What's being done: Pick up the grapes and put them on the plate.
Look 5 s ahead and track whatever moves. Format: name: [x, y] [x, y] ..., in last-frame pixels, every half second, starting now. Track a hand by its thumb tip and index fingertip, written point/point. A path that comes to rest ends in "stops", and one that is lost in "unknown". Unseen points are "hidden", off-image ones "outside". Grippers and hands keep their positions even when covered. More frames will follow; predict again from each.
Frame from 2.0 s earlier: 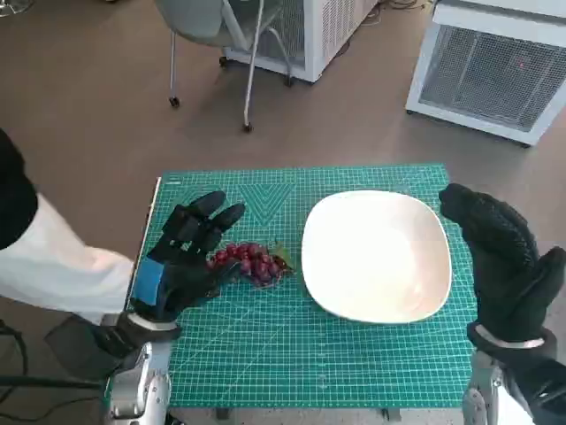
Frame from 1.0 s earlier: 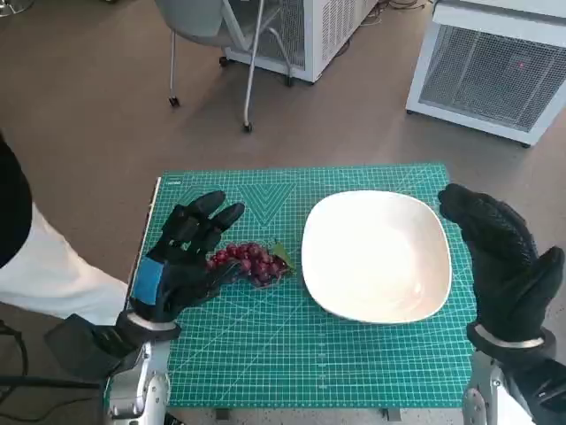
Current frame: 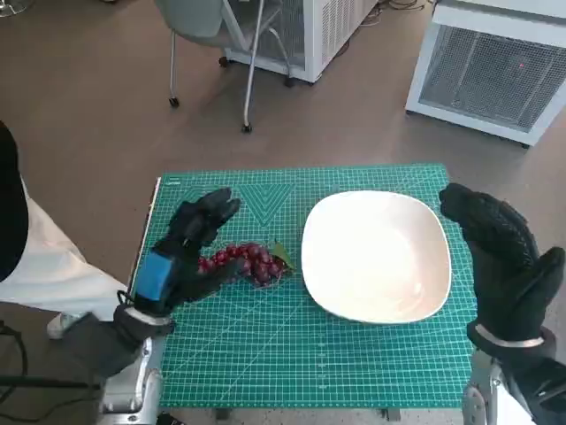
left robot hand: [241, 264]/[228, 192] [230, 283]/[244, 206] [243, 285]/[257, 212] [246, 282]/[259, 217] [250, 279]/[261, 221] [252, 276]/[262, 225] [251, 276]/[262, 231] [250, 275]/[263, 236] [250, 275]/[264, 236] stops

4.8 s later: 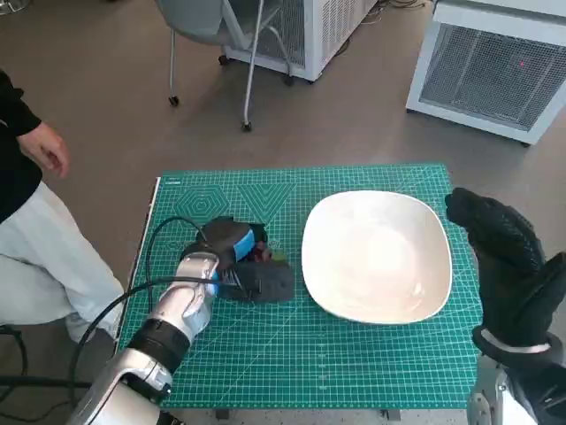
bunch of red grapes: [249, 262] [248, 261] [247, 260] [247, 259] [245, 254] [248, 246] [247, 237] [241, 228] [249, 231] [314, 228] [380, 229]
left robot hand: [250, 272]/[264, 239] [250, 270]/[264, 241] [250, 269]/[264, 243] [250, 268]/[264, 243] [248, 263]/[264, 236] [246, 252]/[267, 220] [241, 244]/[269, 207] [235, 238]/[269, 199] [243, 241]/[276, 207] [315, 238]/[351, 209] [379, 236]/[417, 212]
right robot hand: [563, 256]/[458, 192] [564, 255]/[459, 191] [564, 253]/[459, 190] [564, 252]/[459, 189] [564, 252]/[459, 189] [564, 252]/[459, 189] [564, 253]/[458, 189] [562, 254]/[457, 190] [561, 254]/[456, 190] [562, 259]/[457, 193] [564, 268]/[462, 199]

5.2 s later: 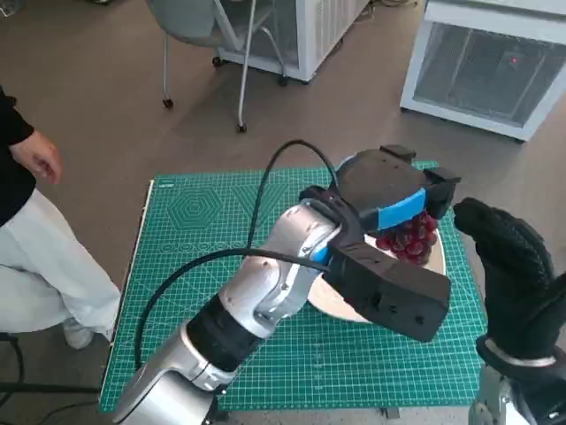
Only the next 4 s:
bunch of red grapes: [403, 231] [386, 225] [381, 235] [374, 263] stops
left robot hand: [399, 236]/[437, 213] [389, 230]/[426, 210] [384, 235]/[424, 210] [383, 241]/[445, 190] [379, 232]/[435, 164] [362, 213]/[386, 128] [243, 215]/[243, 136] [210, 220]/[198, 135] [217, 232]/[206, 150]
right robot hand: [564, 272]/[465, 203] [564, 276]/[471, 205] [564, 275]/[469, 204] [564, 273]/[467, 204] [564, 272]/[465, 203] [564, 270]/[463, 201] [564, 265]/[467, 196] [562, 258]/[458, 192] [564, 252]/[460, 189]

